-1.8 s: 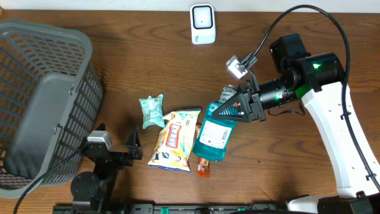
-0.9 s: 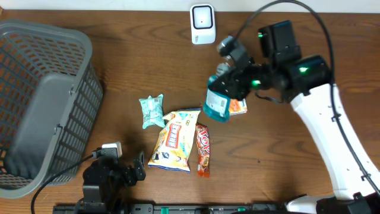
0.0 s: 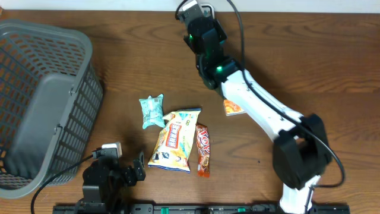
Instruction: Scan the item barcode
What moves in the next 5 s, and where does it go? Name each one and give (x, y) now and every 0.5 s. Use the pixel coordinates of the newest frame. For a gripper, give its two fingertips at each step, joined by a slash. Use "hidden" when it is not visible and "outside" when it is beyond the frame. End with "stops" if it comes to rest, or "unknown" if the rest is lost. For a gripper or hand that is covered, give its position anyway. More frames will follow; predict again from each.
teal mouthwash bottle: hidden (207, 9) (215, 7) (262, 31) (316, 51) (357, 91) (364, 103) stops
robot's right gripper: (200, 19)/(208, 15) (193, 2)/outside (204, 2)/outside (240, 20)/(244, 16) (321, 61)/(327, 58) (362, 87)/(373, 87) (360, 46)/outside (274, 44)/(297, 60) (251, 65)/(281, 78) (231, 98)/(247, 112) (229, 103)/(242, 116)

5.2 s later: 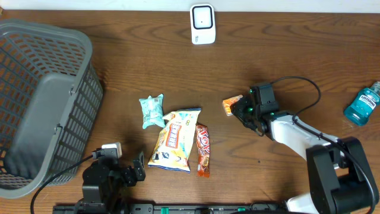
small orange packet: (233, 105) (225, 94) (205, 99) (202, 105) (199, 111) (198, 97) (197, 79) (195, 61) hidden hidden hidden
robot's right gripper: (231, 107)/(238, 113) (225, 96)/(225, 96) (206, 101)/(206, 101) (202, 113)/(202, 113) (201, 113)/(201, 113) (199, 111)/(199, 111) (202, 88)/(202, 88) (203, 59)/(203, 59) (209, 15)/(209, 15) (214, 12)/(214, 12) (213, 25)/(213, 25)

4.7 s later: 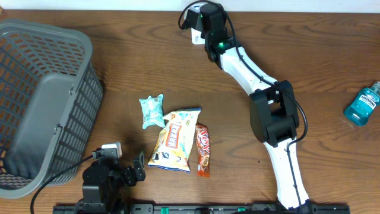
small orange packet: hidden hidden (290, 10) (340, 64) (360, 84) stops
red candy bar: (203, 150) (203, 150) (203, 150) (203, 150) (203, 150) (203, 150) (203, 150) (204, 150) (207, 151) (212, 153) (206, 147)
robot's right gripper: (213, 12)/(213, 12) (217, 23)/(217, 23) (309, 25)/(309, 25) (360, 86)/(367, 88) (343, 28)/(368, 46) (233, 59)/(255, 71) (192, 123)/(220, 116) (191, 136)/(216, 129) (200, 135)/(216, 130) (209, 138)/(209, 138) (195, 132)/(195, 132)

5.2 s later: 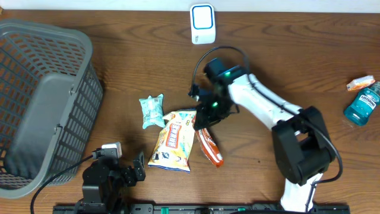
red candy bar: (207, 141) (203, 137) (199, 147) (204, 147) (204, 147) (204, 147) hidden hidden hidden (188, 137) (185, 150)
robot's right gripper: (196, 128)/(196, 128) (190, 123)/(190, 123) (179, 137)/(187, 125) (198, 127)/(212, 114) (201, 144)/(220, 129) (200, 151)/(221, 134) (206, 144)/(211, 140) (221, 135)/(221, 135) (200, 113)/(200, 113) (186, 143)/(186, 143) (182, 137)/(182, 137)

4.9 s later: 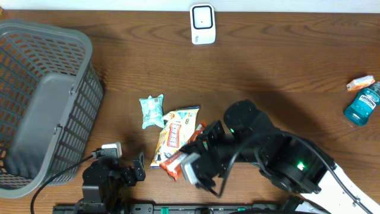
red candy bar: (185, 150) hidden (192, 127) (194, 127) (195, 127) (195, 127) (195, 127) (197, 131) (202, 138) (207, 127) (205, 91)
robot's right gripper: (183, 149)/(183, 149) (195, 110)/(195, 110) (185, 135)/(190, 116) (193, 119)/(212, 92) (207, 123)/(216, 98) (206, 116)/(210, 103) (197, 132)/(198, 119) (201, 138)/(200, 132) (200, 149)/(200, 149) (206, 129)/(206, 129) (205, 96)/(205, 96)

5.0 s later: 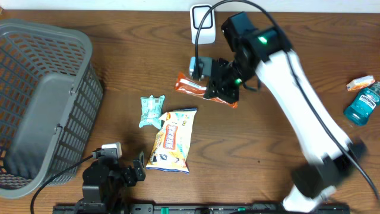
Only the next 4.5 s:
red candy bar: (205, 91) (202, 102) (189, 67) (211, 20) (232, 3) (213, 20) (217, 20) (222, 21) (221, 21) (212, 23)
robot's right gripper: (205, 96)/(205, 96) (205, 98)/(205, 98) (185, 67)/(185, 67) (216, 22)/(216, 22) outside (217, 16)/(217, 16) (227, 25)/(227, 25) (227, 14)/(227, 14) (228, 18)/(228, 18) (214, 21)/(214, 21)

